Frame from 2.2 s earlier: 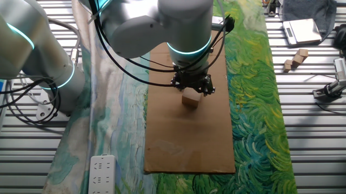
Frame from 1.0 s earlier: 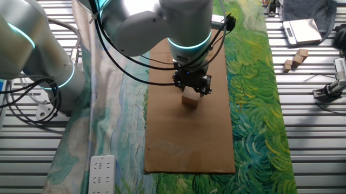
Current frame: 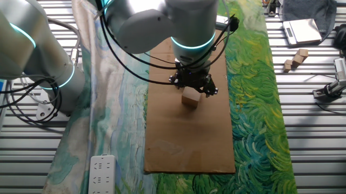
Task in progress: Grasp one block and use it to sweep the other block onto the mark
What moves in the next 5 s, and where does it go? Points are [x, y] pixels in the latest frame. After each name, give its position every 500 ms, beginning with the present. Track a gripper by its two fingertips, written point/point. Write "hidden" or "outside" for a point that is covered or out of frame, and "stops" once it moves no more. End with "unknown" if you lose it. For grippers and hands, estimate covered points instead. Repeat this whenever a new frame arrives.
gripper: [180, 87]/[206, 95] [181, 88]/[204, 95] [181, 88]/[203, 95] [179, 87]/[207, 95] [182, 88]/[204, 95] [184, 87]/[204, 94] [186, 88]/[201, 94] [187, 88]/[202, 94] [184, 88]/[198, 94] [183, 88]/[198, 94] [178, 85]/[203, 94]

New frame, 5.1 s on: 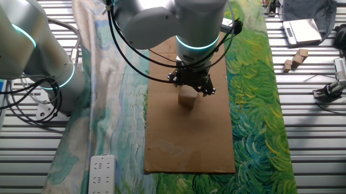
gripper: [177, 85]/[204, 94] [177, 85]/[204, 94] [177, 85]/[204, 94] [177, 86]/[203, 92] [177, 86]/[204, 93] [182, 88]/[200, 93] stops

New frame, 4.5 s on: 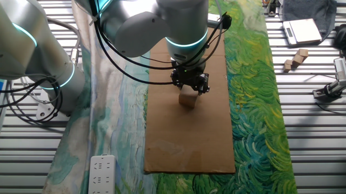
gripper: [183, 88]/[198, 93] [182, 88]/[199, 93] [178, 86]/[204, 93] [180, 87]/[202, 93] [177, 86]/[204, 93] [177, 84]/[204, 92] [177, 82]/[204, 91] [197, 87]/[221, 93] [225, 96]/[235, 98] [241, 98]/[241, 98] [241, 98]/[241, 98]

